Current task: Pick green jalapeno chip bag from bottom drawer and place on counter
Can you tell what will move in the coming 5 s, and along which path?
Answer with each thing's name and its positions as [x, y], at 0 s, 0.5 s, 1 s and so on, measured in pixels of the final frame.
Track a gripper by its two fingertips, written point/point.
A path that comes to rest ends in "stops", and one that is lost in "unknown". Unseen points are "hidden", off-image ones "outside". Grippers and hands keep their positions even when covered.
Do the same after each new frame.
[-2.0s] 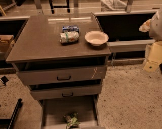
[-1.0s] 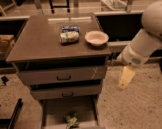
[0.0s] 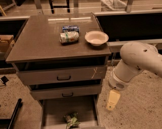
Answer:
robot gripper with yellow fingers: [110, 79]/[108, 112] [99, 79]/[105, 116] [96, 77]/[103, 113] [93, 75]/[103, 107] [91, 78]/[103, 106] [87, 84]/[101, 109] [83, 88]/[96, 113] [77, 95]/[92, 118] [74, 96]/[91, 116] [67, 101]/[88, 114] [66, 103]/[87, 115]

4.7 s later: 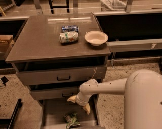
green jalapeno chip bag: [72, 120] [72, 120] [72, 120] [72, 121] [71, 121] [70, 119] [73, 111] [78, 101] [80, 92] [79, 85] [78, 79]
robot gripper with yellow fingers: [67, 101]/[88, 114] [65, 104]/[86, 115] [64, 110]/[85, 117] [65, 116]/[82, 120] [69, 119]/[77, 121] [70, 117]/[73, 119] [75, 108]/[76, 109] [80, 98]/[80, 98] [84, 89]/[83, 88] [83, 82]/[82, 80] [82, 74]/[81, 73]

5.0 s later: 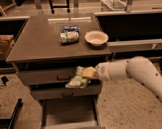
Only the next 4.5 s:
green jalapeno chip bag: [78, 79] [71, 64] [64, 50] [62, 48] [51, 33] [36, 18] [30, 20] [27, 25] [34, 29] [42, 33]
robot gripper with yellow fingers: [82, 74]/[81, 73] [73, 59]/[71, 58] [64, 45]/[62, 43] [63, 43]/[60, 41] [51, 28]/[49, 26] [37, 12]/[34, 10] [31, 15]/[27, 13] [28, 20]/[25, 19] [40, 16]/[18, 20] [51, 13]/[11, 22]

